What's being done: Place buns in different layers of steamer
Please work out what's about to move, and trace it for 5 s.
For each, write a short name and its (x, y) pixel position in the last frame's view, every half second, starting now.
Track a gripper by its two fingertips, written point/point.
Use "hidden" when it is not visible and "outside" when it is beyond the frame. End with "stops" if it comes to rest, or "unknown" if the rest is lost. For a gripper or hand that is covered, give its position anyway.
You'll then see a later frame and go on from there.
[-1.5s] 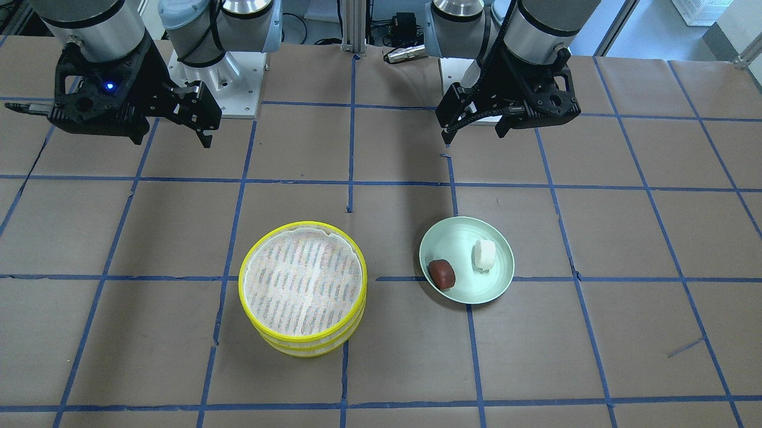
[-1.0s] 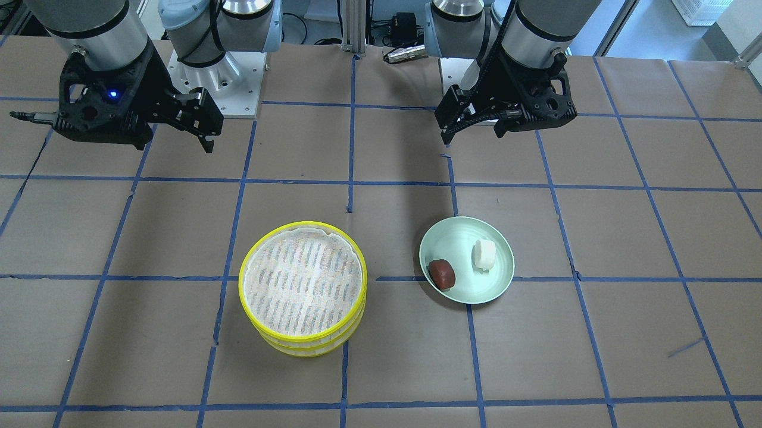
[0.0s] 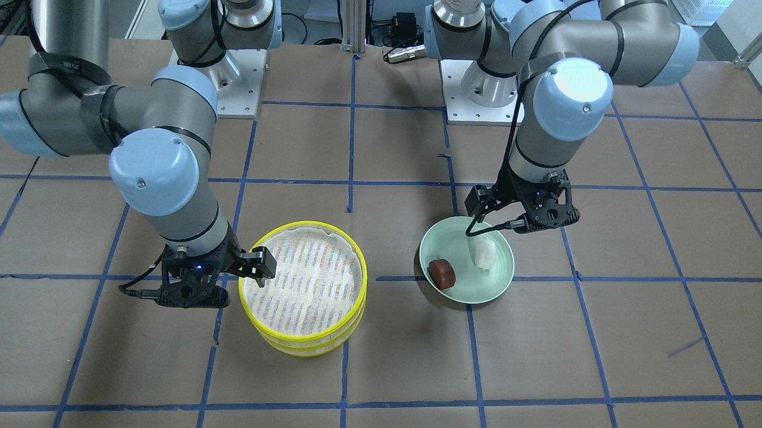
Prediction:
yellow steamer layer: (302, 284) (302, 285) (301, 286) (300, 287) (243, 280) (187, 274) (145, 270) (143, 271) (141, 272) (151, 274) (170, 277)
white bun: (483, 253) hidden hidden hidden hidden hidden (412, 267) (387, 269) (362, 270) (336, 282) (310, 302)
robot's left gripper: (526, 208)/(480, 217) (516, 256)/(472, 261) (504, 254)/(465, 258) (501, 249)/(462, 251) (488, 260)/(477, 261) (484, 266)/(480, 267) (391, 262)/(387, 263) (336, 275)/(331, 277) (345, 269)/(315, 281) (351, 265)/(309, 281) (354, 265)/(312, 280)
robot's right gripper: (261, 279)/(209, 279) (264, 283)/(218, 281) (252, 281)/(237, 280) (243, 276)/(239, 275) (206, 265)/(201, 265) (119, 271)/(113, 271) (80, 275)/(75, 276) stops

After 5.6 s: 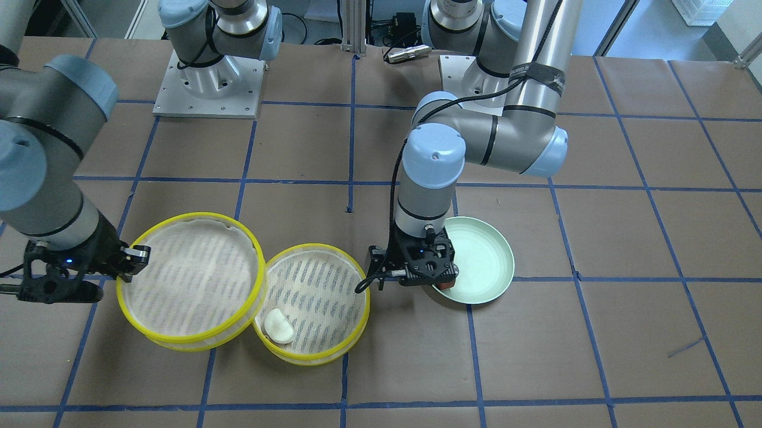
yellow steamer layer: (192, 281) (239, 284) (286, 288) (307, 290) stops
brown bun: (442, 273) (442, 273) (442, 273) (442, 273) (442, 273) (400, 272) (355, 270) (318, 284) (329, 294) (345, 304) (345, 304)
robot's left gripper: (425, 280)/(380, 285) (470, 280)/(425, 282) (466, 274)/(426, 276) (454, 275)/(436, 278) (447, 278)/(444, 279) (424, 273)/(422, 274) (367, 273)/(365, 275) (336, 280)/(325, 289) (346, 271)/(316, 295) (375, 279)/(332, 288) (461, 256)/(411, 255)
robot's right gripper: (130, 275)/(124, 275) (201, 270)/(196, 269) (246, 271)/(242, 270) (252, 274)/(248, 273) (254, 273)/(249, 272) (254, 272)/(249, 271) (233, 256)/(191, 253) (204, 189)/(143, 187) (220, 163)/(158, 163) stops

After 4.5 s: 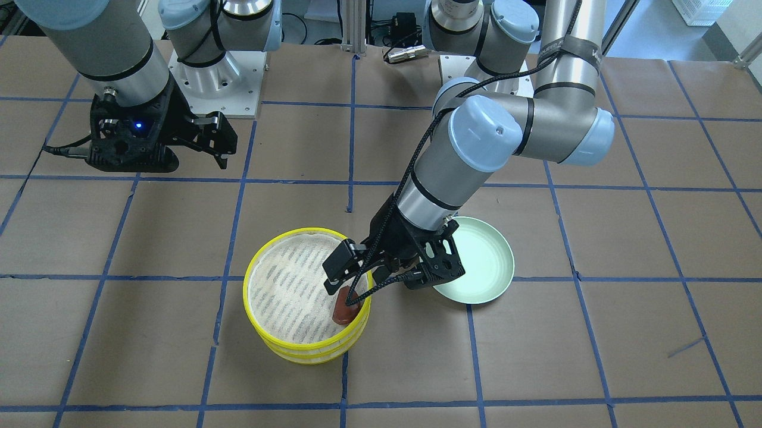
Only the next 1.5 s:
robot's left gripper: (375, 279)/(332, 288) (461, 256)/(411, 255) (518, 163)/(469, 168) (535, 151)/(486, 158)

